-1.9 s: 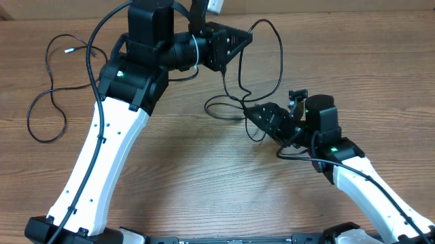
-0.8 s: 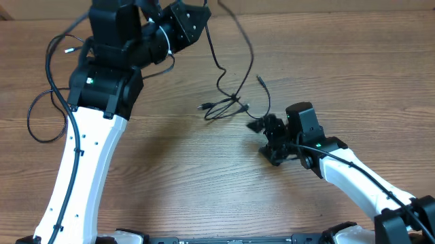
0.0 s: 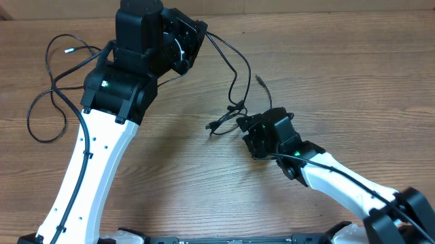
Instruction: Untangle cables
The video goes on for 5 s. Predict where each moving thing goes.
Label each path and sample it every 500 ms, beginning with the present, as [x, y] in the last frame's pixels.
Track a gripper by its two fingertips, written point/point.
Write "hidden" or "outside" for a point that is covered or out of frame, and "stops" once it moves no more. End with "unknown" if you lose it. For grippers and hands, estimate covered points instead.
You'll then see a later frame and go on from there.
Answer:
long black USB cable: [231, 80] [224, 76] [141, 33] [130, 54] [117, 66] [86, 105] [44, 165] [44, 178] [58, 173] [69, 166] [69, 166]
short coiled black USB cable: [243, 114] [245, 119] [318, 127] [331, 133] [337, 137] stops
robot's left gripper: [203, 27]/[203, 27] [188, 15]/[188, 15] [92, 9]/[92, 9] [109, 15]/[109, 15] [103, 17]/[104, 17] [52, 60]/[52, 60] outside [29, 159]/[29, 158] [84, 141]/[84, 141] [113, 135]/[121, 121] [101, 104]/[125, 86]
robot's right gripper: [240, 121]/[246, 135] [256, 131]/[256, 131] [370, 140]/[370, 140] [374, 142]/[376, 146] [364, 133]/[376, 157] [363, 133]/[376, 160] [362, 133]/[375, 159] [361, 135]/[374, 161] stops

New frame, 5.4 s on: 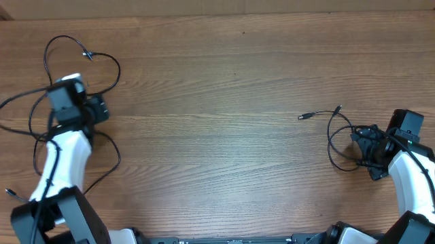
black cable with silver plugs: [70, 85] [70, 85] [70, 85] [68, 82] [65, 78] [53, 77] [36, 78] stops
short coiled black USB cable: [337, 137] [337, 137] [337, 137] [337, 137] [337, 137] [337, 137] [337, 137] [337, 137] [324, 132] [286, 131] [264, 133]
robot's left gripper: [71, 113]/[98, 105] [72, 134]/[94, 125] [52, 101]/[79, 92] [54, 126]/[75, 116] [61, 113]/[61, 113] outside [42, 60]/[71, 46] [123, 46]/[151, 38] [176, 51]/[203, 48] [164, 58]/[190, 52] [185, 64]/[208, 58]
robot's right gripper: [358, 139]/[371, 165] [357, 141]/[371, 168] [357, 140]/[371, 167] [356, 141]/[371, 168] [356, 141]/[371, 169] [355, 144]/[370, 172] [348, 142]/[364, 171] [341, 138]/[356, 162] [330, 147]/[330, 147] [246, 131]/[250, 134] [287, 119]/[315, 138]

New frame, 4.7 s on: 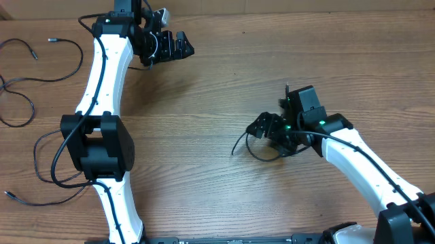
short coiled black USB cable: [266, 132] [263, 133] [263, 133] [263, 133] [263, 133] [263, 133] [253, 127] [200, 106] [146, 85] [118, 73] [126, 73]
robot's left gripper: [169, 57]/[194, 51] [207, 74]/[233, 73] [234, 95]/[262, 110] [248, 117]/[271, 132] [263, 118]/[280, 134] [264, 122]/[275, 136] [267, 126]/[267, 126] [222, 88]/[222, 88] [124, 65]/[124, 65] [116, 62]/[116, 62] [99, 52]/[117, 54]
robot's right gripper: [250, 131]/[271, 143] [321, 106]/[348, 131] [349, 110]/[373, 139] stops

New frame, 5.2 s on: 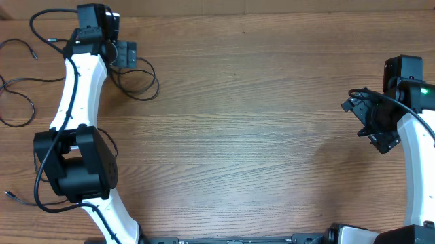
robot's left gripper: [96, 52]/[130, 55] [90, 47]/[129, 48] [89, 71]/[131, 72] [81, 120]/[129, 121] [56, 159]/[112, 156] [60, 148]/[115, 145] [73, 131]/[124, 131] [74, 129]/[125, 130] [74, 129]/[125, 130] [83, 128]/[133, 132] [89, 135]/[140, 144]

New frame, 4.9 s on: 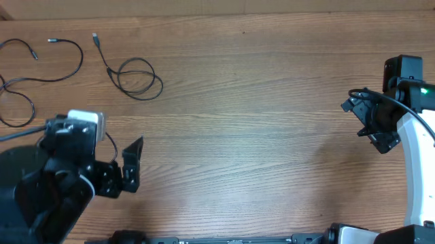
robot's left gripper: [91, 132]/[141, 141] [82, 156]/[136, 166] [79, 200]/[134, 211] outside outside outside outside [75, 223]/[135, 232] [103, 142]/[149, 149] [113, 138]/[150, 137] [114, 144]/[151, 143]

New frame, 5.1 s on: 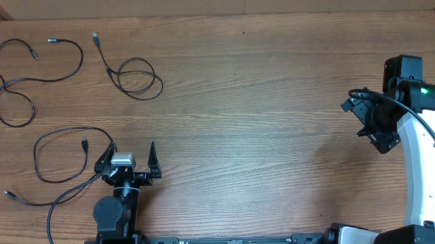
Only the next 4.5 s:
robot's right gripper: [348, 112]/[373, 141] [348, 112]/[373, 141] [348, 112]/[374, 141] [349, 111]/[374, 140] [366, 106]/[390, 140] [396, 160]/[418, 189] [396, 215]/[422, 228] [382, 149]/[407, 157] [342, 127]/[366, 129] [329, 131]/[354, 138]

